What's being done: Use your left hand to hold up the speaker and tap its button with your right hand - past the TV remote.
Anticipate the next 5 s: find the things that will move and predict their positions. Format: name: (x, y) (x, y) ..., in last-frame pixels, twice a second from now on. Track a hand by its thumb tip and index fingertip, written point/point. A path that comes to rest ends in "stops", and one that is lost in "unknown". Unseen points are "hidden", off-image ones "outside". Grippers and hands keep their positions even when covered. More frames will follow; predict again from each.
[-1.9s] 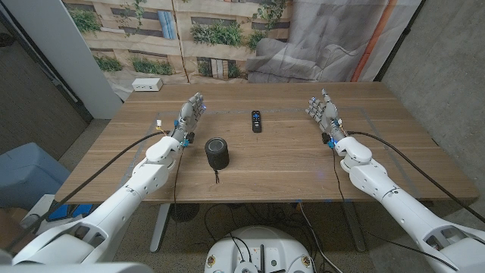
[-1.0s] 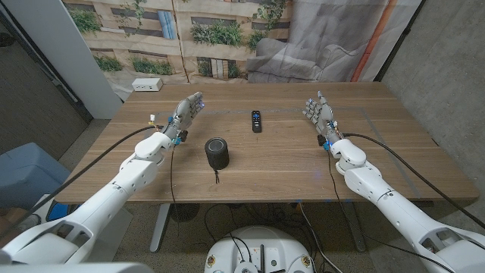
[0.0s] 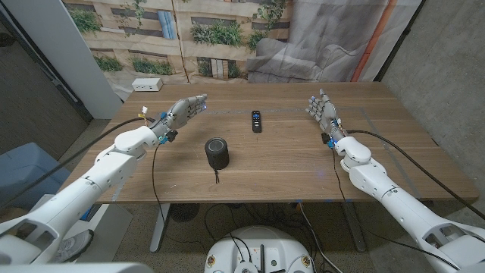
left robot hand: (205, 95)/(206, 97) (207, 99)/(208, 98) (207, 107)/(210, 104) (206, 117)/(211, 110) (203, 131)/(211, 116) (199, 140)/(212, 122) (199, 148)/(216, 128) (198, 152)/(218, 131) (198, 154)/(220, 134) (199, 154)/(222, 136) (202, 155)/(226, 138)
right robot hand: (321, 89)/(312, 98) (321, 91)/(311, 98) (320, 93)/(311, 99) (319, 94)/(312, 100) (319, 96)/(312, 101) (316, 97)/(310, 102) (314, 98)/(309, 103) (313, 100)/(309, 105) stops

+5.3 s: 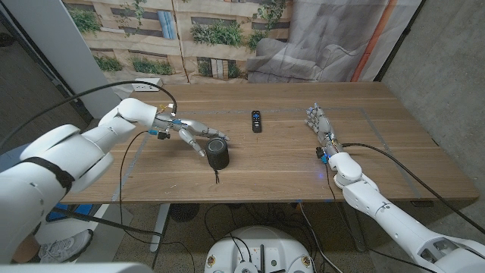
black cylindrical speaker: (217, 153) (218, 153) (220, 153) (224, 150) (228, 148) (230, 141) (236, 135) (245, 132) (253, 129) (263, 127) (272, 124)
left robot hand: (204, 155)/(229, 140) (207, 158)/(232, 145) (210, 160)/(234, 148) (216, 159)/(235, 143) (222, 158)/(237, 138) (224, 152)/(242, 136) (231, 146)/(246, 125) (241, 142)/(252, 121) (251, 138)/(258, 118) (261, 134)/(267, 115) (270, 130)/(275, 112)
right robot hand: (315, 103)/(311, 108) (317, 105)/(312, 109) (319, 106)/(314, 110) (320, 107)/(314, 111) (321, 108)/(314, 112) (323, 105)/(316, 108) (327, 99)/(318, 103) (328, 97)/(319, 101) (329, 95)/(320, 99) (329, 96)/(321, 99) (324, 106)/(321, 99)

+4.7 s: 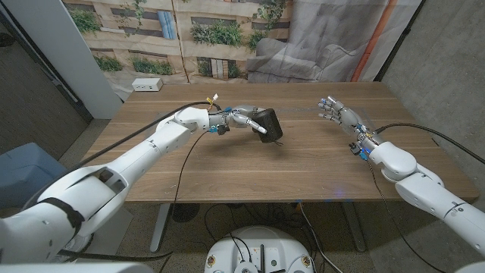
black cylindrical speaker: (268, 125) (275, 123) (281, 124) (287, 127) (290, 131) stops
left robot hand: (265, 132)/(271, 113) (273, 128)/(277, 111) (278, 128)/(283, 113) (283, 132)/(288, 116) (286, 135)/(290, 119) stops
right robot hand: (329, 97)/(321, 99) (321, 112)/(320, 99) (318, 116)/(317, 101) (315, 111)/(314, 102) (310, 115)/(310, 105) (304, 118)/(305, 107) (298, 121)/(300, 108) (292, 123)/(296, 109) (288, 125)/(292, 109) stops

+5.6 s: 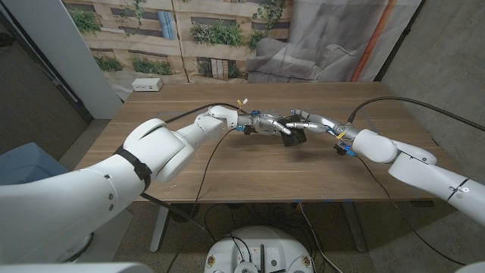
right robot hand: (286, 124)/(292, 111) (287, 124)/(292, 110) (289, 123)/(293, 109) (291, 124)/(293, 110) (291, 125)/(294, 111) (292, 125)/(294, 112) (292, 125)/(295, 112) (291, 124)/(294, 111) (290, 122)/(293, 107) (292, 119)/(294, 105) (296, 116)/(300, 101)

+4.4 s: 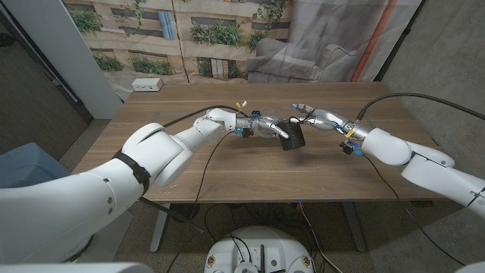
black cylindrical speaker: (291, 133) (289, 131) (287, 129) (283, 125) (276, 122) (268, 122) (262, 125) (257, 128) (252, 131) (248, 132) (245, 134)
left robot hand: (287, 137)/(291, 123) (287, 135)/(289, 121) (284, 133)/(287, 118) (279, 129)/(283, 113) (273, 126)/(278, 109) (266, 129)/(272, 109) (261, 133)/(267, 111) (255, 137)/(261, 113) (250, 142)/(256, 116) (248, 144)/(252, 117) (246, 145)/(249, 119)
right robot hand: (291, 120)/(293, 105) (295, 118)/(299, 102) (299, 112)/(303, 97) (304, 104)/(308, 91) (309, 95)/(312, 85) (312, 87)/(315, 80) (314, 84)/(316, 79) (317, 81)/(316, 80) (319, 79)/(316, 81) (320, 80)/(315, 84) (319, 83)/(313, 88)

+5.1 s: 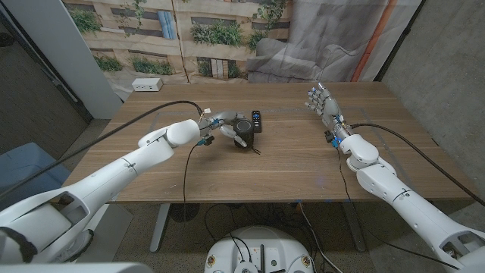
left robot hand: (246, 146)/(248, 120) (243, 148)/(246, 122) (242, 150)/(245, 124) (242, 151)/(245, 126) (241, 152)/(245, 126) (241, 150)/(243, 125) (241, 149)/(243, 124) (239, 149)/(244, 124) (236, 147)/(243, 123) (230, 143)/(238, 119) (229, 134)/(233, 114)
right robot hand: (319, 83)/(313, 89) (319, 85)/(312, 90) (319, 86)/(312, 91) (318, 88)/(312, 93) (318, 89)/(312, 93) (318, 89)/(312, 94) (317, 89)/(312, 94) (316, 89)/(311, 94) (314, 89)/(309, 94) (310, 89)/(306, 93) (307, 88)/(304, 93)

